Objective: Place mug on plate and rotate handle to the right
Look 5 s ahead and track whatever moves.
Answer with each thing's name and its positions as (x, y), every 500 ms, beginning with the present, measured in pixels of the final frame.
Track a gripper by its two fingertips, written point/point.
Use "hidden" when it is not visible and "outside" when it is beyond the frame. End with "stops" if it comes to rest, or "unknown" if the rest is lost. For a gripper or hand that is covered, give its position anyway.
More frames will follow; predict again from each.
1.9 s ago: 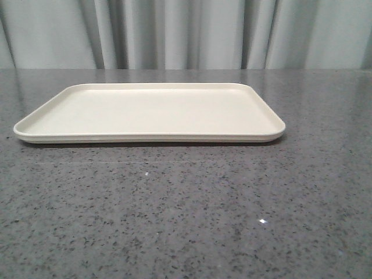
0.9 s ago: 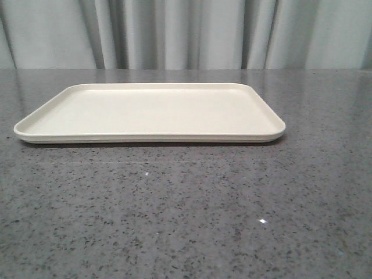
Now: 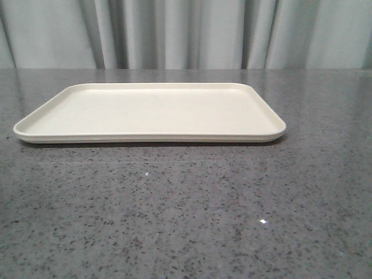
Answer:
white smiley mug with black handle: hidden hidden hidden hidden hidden hidden hidden hidden hidden (92, 3) (136, 51)

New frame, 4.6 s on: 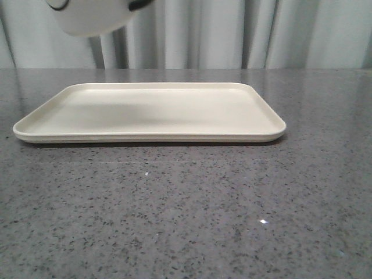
white smiley mug with black handle: (92, 3) (146, 63) (149, 81) (150, 81) (148, 87) stops
left gripper: outside (120, 52)/(113, 55) (126, 71)/(119, 74) (127, 71)/(119, 74) (128, 71)/(115, 76) (129, 55)/(112, 60) (129, 33)/(113, 37) outside outside outside outside

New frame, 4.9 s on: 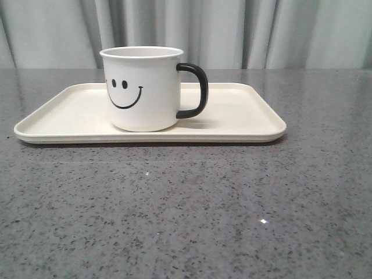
white smiley mug with black handle: (148, 88) (148, 88) (148, 88) (148, 88) (148, 88) (148, 88) (148, 88) (148, 85) (145, 33) (149, 12) (159, 41)
right gripper: outside outside outside outside (164, 20)/(191, 17) (156, 55)/(181, 49) (159, 73)/(173, 70) (161, 68)/(168, 66) outside outside (166, 35)/(173, 33)

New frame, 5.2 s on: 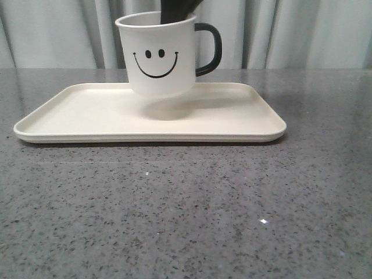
white smiley mug with black handle: (163, 53) (161, 77) (160, 78) (158, 80) (157, 81) stops
right gripper: (166, 35)/(173, 33) (164, 61)/(171, 59) (164, 63)/(170, 60) (163, 64)/(169, 62) (162, 66)/(169, 63) (162, 66)/(169, 63) (159, 69)/(172, 65) outside outside outside outside

